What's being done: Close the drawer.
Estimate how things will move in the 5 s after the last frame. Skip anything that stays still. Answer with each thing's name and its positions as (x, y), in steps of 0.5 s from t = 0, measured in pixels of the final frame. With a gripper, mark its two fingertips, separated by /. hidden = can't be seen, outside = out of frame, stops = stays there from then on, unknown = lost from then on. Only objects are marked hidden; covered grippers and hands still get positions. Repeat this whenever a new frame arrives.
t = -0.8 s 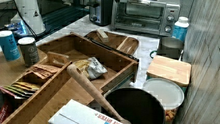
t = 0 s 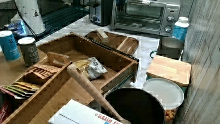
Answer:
wooden drawer with black handle: (87, 64) (87, 64) (87, 64) (87, 64) (87, 64) (86, 64) (86, 65) (70, 76) (54, 87) (48, 91) (48, 91)
black robot gripper: outside outside (117, 42)/(119, 42) (116, 48)/(118, 49) (115, 49)/(117, 50) (113, 50)/(115, 51) (112, 51)/(114, 52) (98, 60)/(100, 61) (84, 69)/(86, 70) (79, 72)/(81, 73) (78, 72)/(80, 73)

